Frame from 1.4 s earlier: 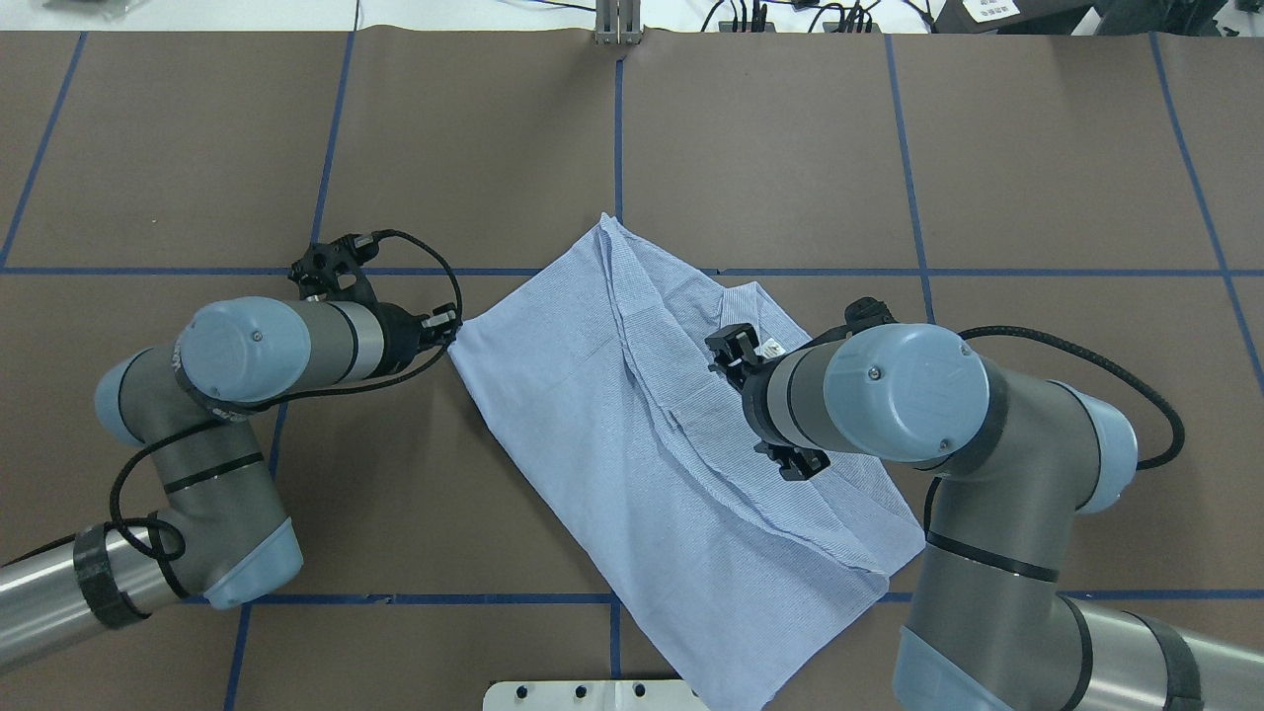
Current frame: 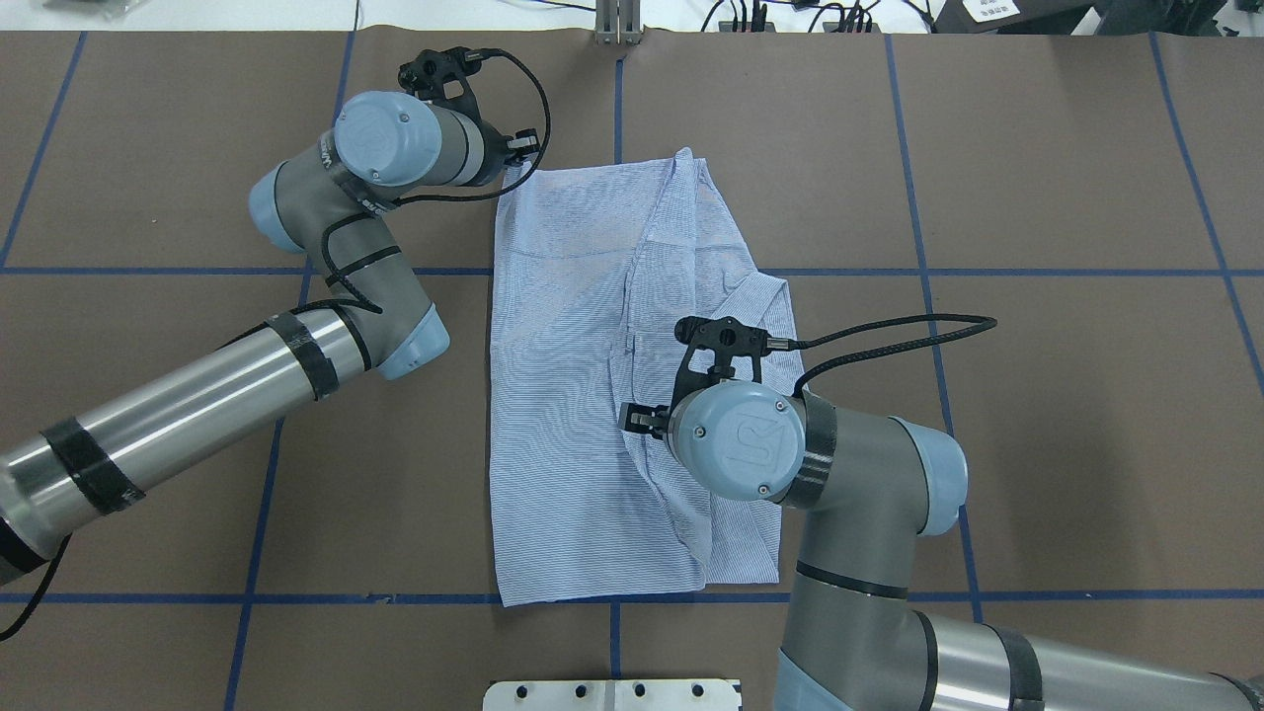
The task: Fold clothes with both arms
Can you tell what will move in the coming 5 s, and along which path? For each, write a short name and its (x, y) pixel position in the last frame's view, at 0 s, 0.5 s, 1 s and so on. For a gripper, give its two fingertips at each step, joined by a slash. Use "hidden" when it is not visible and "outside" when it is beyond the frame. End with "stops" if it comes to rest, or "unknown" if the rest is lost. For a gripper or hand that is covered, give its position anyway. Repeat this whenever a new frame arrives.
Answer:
robot's left gripper: (509, 160)/(518, 158) (448, 152)/(497, 139) (412, 163)/(466, 150) (410, 164)/(464, 151) (414, 164)/(467, 149) (416, 164)/(470, 148) (397, 160)/(451, 144) (310, 153)/(363, 139) (296, 153)/(350, 139) stops
robot's right gripper: (649, 418)/(724, 431) (646, 443)/(723, 429) (629, 461)/(701, 438) (659, 480)/(728, 451) (728, 482)/(801, 452) (785, 502)/(862, 481) (722, 474)/(799, 453) (656, 439)/(728, 411) (642, 430)/(700, 406) (634, 435)/(681, 416) (663, 425)/(664, 425)

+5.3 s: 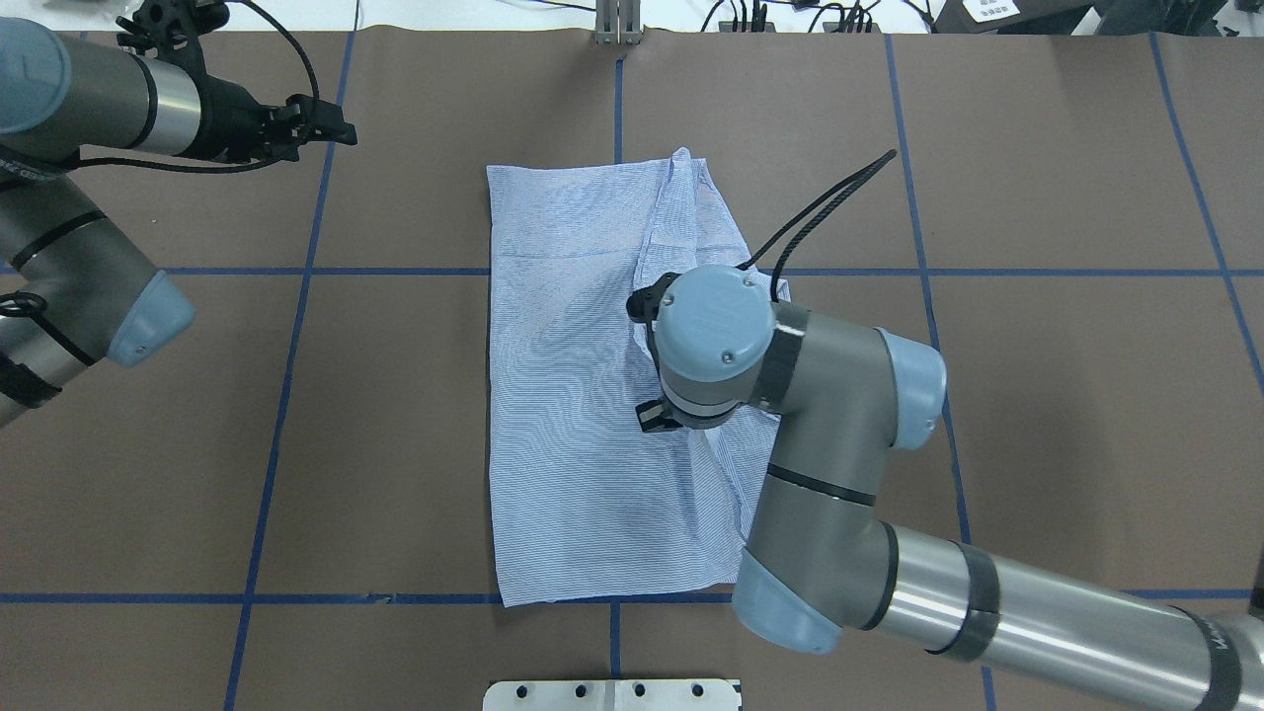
robot's left gripper: (300, 151)/(353, 137) (302, 149)/(356, 134) (302, 148)/(356, 134) (302, 148)/(355, 133) (300, 145)/(353, 131) (275, 142)/(328, 126) (261, 146)/(314, 130) stops
robot's right gripper: (692, 420)/(693, 420) (732, 438)/(752, 435) (744, 438)/(816, 429) (794, 436)/(869, 430) (792, 418)/(869, 412) (690, 356)/(766, 351) (665, 338)/(736, 323) (674, 353)/(741, 331) (700, 351)/(765, 325) (763, 341)/(828, 313) (770, 342)/(843, 324)

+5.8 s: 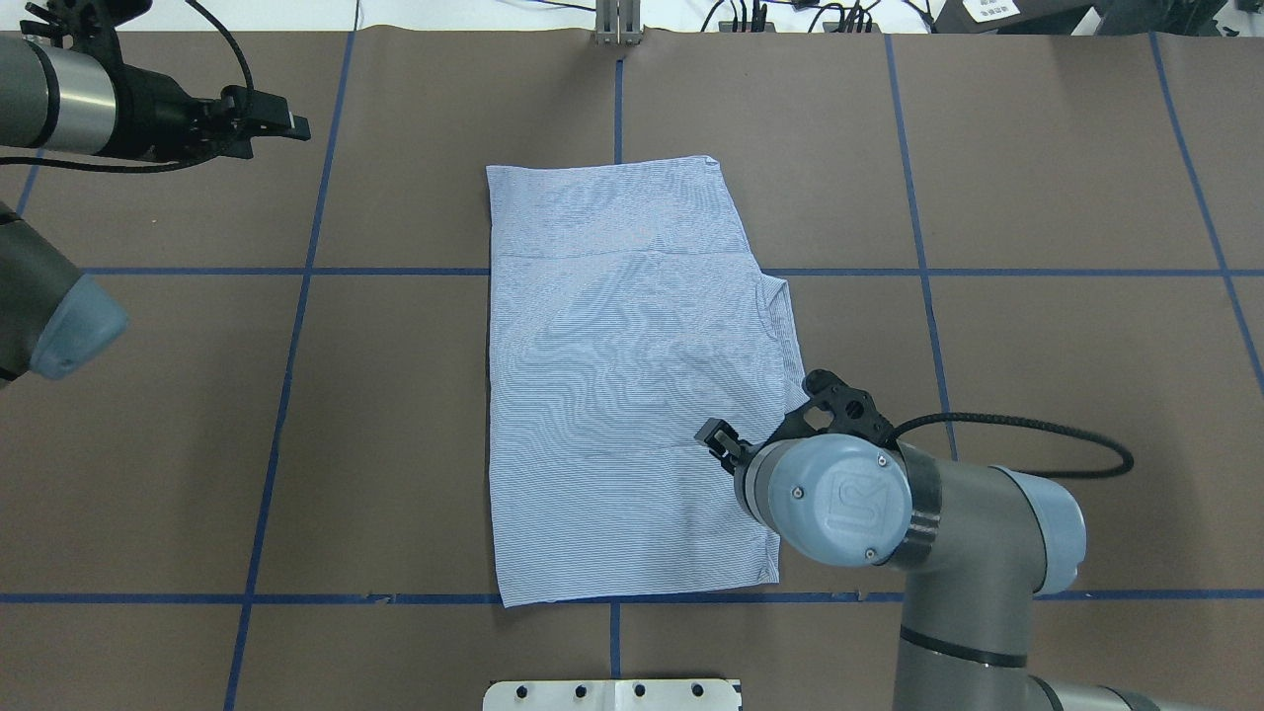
robot's left gripper: (254, 147)/(307, 131) (248, 152)/(302, 135) (251, 152)/(304, 134) (252, 151)/(305, 132) (255, 149)/(308, 128) (283, 178)/(333, 147) (333, 271)/(379, 230) (416, 465)/(457, 421) (465, 543)/(504, 501) (493, 579)/(528, 541) (506, 609)/(534, 578)
robot's right gripper: (721, 450)/(783, 503) (730, 509)/(777, 567) (741, 526)/(785, 579) (748, 539)/(772, 568) (758, 553)/(759, 554) stops

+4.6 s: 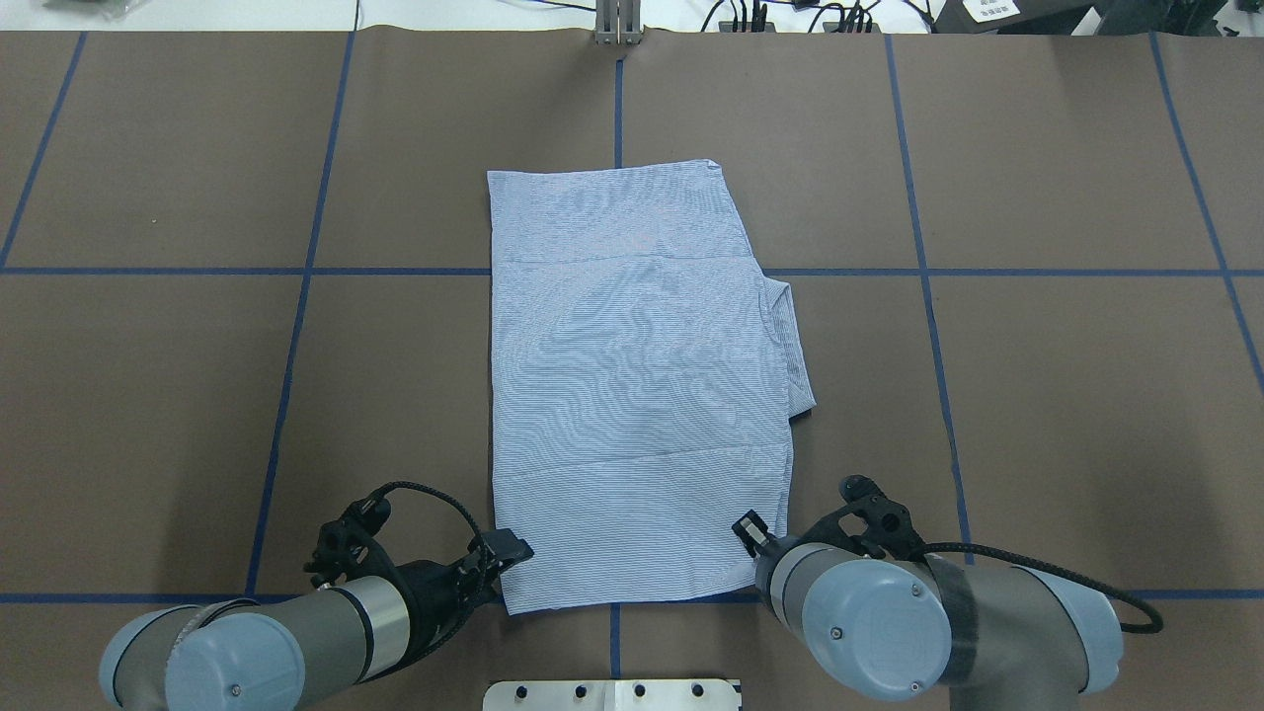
light blue striped shirt: (636, 391) (636, 391) (636, 391) (638, 393) (647, 409) (650, 375) (648, 339) (643, 325) (635, 308) stops
robot's left gripper: (496, 584)/(529, 548) (507, 615)/(534, 585) (518, 620)/(528, 609) (535, 607)/(536, 606) (542, 592)/(542, 592) (535, 432)/(536, 431) (517, 305)/(517, 305) (501, 245)/(501, 245) (491, 206)/(491, 206) (463, 203)/(477, 185) (415, 189)/(464, 146)
robot's right gripper: (764, 557)/(764, 558) (763, 557)/(764, 558) (764, 557)/(765, 558) (762, 557)/(763, 558) (799, 553)/(800, 555) (797, 392)/(797, 394) (776, 261)/(777, 262) (738, 205)/(739, 206) (714, 185)/(715, 186) (697, 152)/(719, 180) (734, 99)/(781, 148)

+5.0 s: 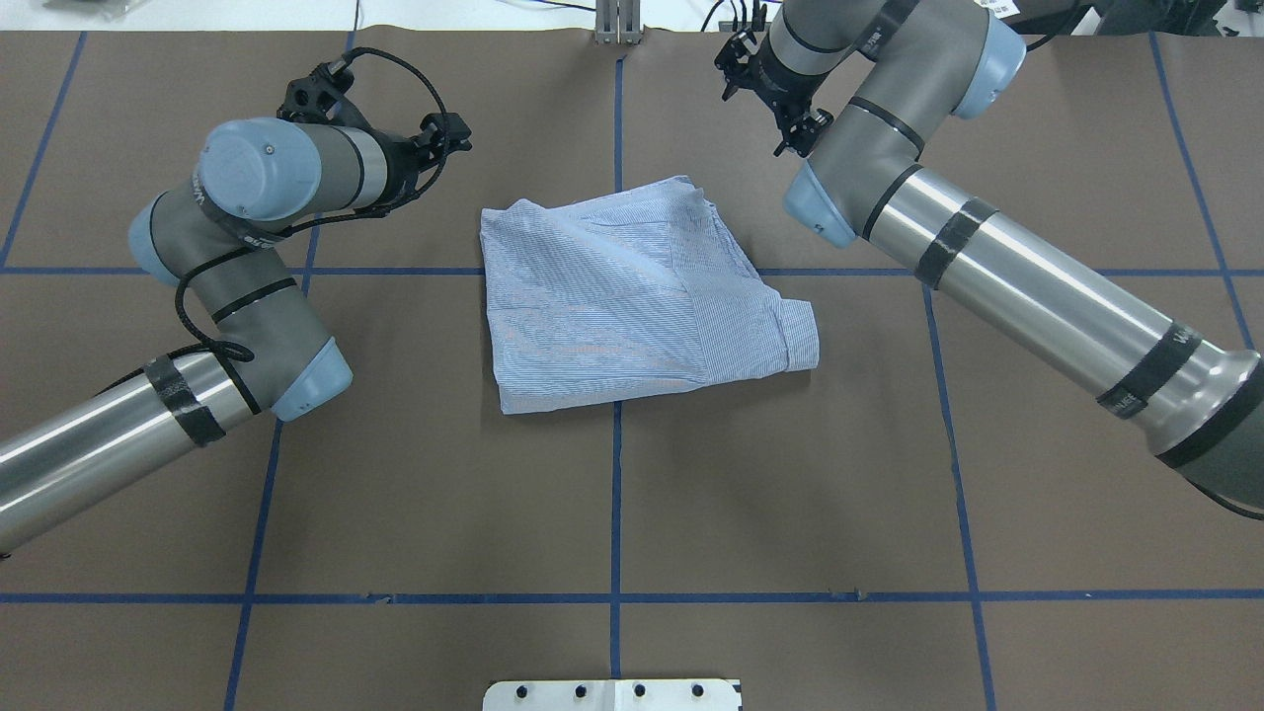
robot's left gripper: (416, 189)/(464, 146) (336, 201)/(398, 184) (166, 211)/(232, 224) outside/(28, 245) outside outside outside outside outside outside outside
robot's right gripper: (733, 99)/(781, 149) (852, 109)/(913, 141) (1039, 123)/(1107, 133) (1225, 135)/outside outside outside outside stops

